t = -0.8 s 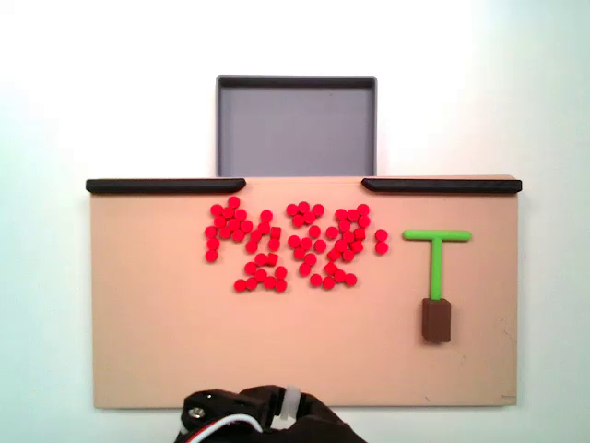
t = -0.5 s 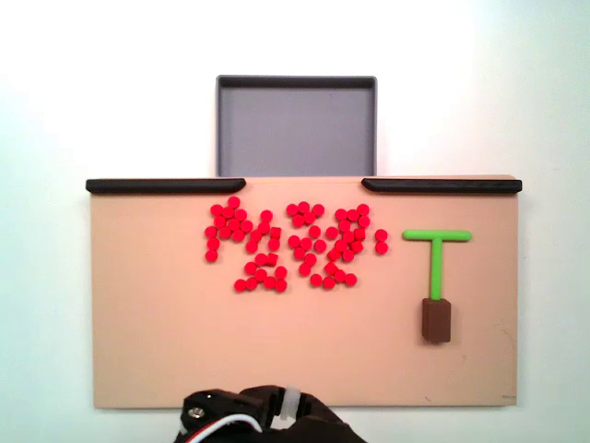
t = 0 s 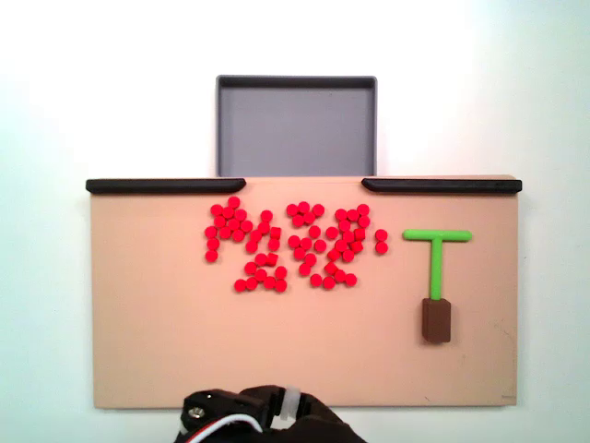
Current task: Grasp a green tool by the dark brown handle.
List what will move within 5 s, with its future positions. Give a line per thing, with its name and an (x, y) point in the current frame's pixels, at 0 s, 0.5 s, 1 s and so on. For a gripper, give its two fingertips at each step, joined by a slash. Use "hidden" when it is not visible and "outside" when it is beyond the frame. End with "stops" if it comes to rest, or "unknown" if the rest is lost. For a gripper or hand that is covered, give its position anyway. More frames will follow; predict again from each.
black robot gripper: (287, 395)/(298, 397) (287, 395)/(298, 397) (287, 395)/(298, 397) (295, 394)/(306, 396) (351, 391)/(362, 393) (427, 380)/(439, 381) (448, 351)/(467, 352) (424, 336)/(469, 336) (403, 328)/(470, 328) (412, 324)/(468, 323) (406, 324)/(460, 322)

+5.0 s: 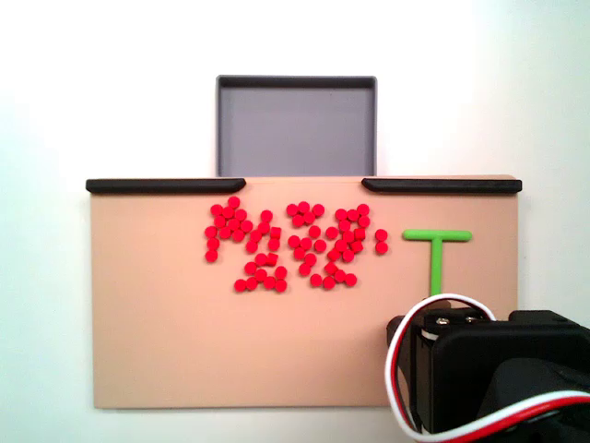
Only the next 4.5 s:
green T-shaped tool with brown handle: (437, 285) (437, 285) (437, 285) (434, 282) (437, 301) (419, 325) (328, 363) (289, 358) stops
black robot gripper: (406, 324)/(460, 322) (403, 325)/(454, 321) (405, 324)/(454, 321) (419, 321)/(449, 320) (420, 344)/(452, 345) (399, 373)/(432, 376) (306, 414)/(338, 418) (270, 407)/(301, 410) stops

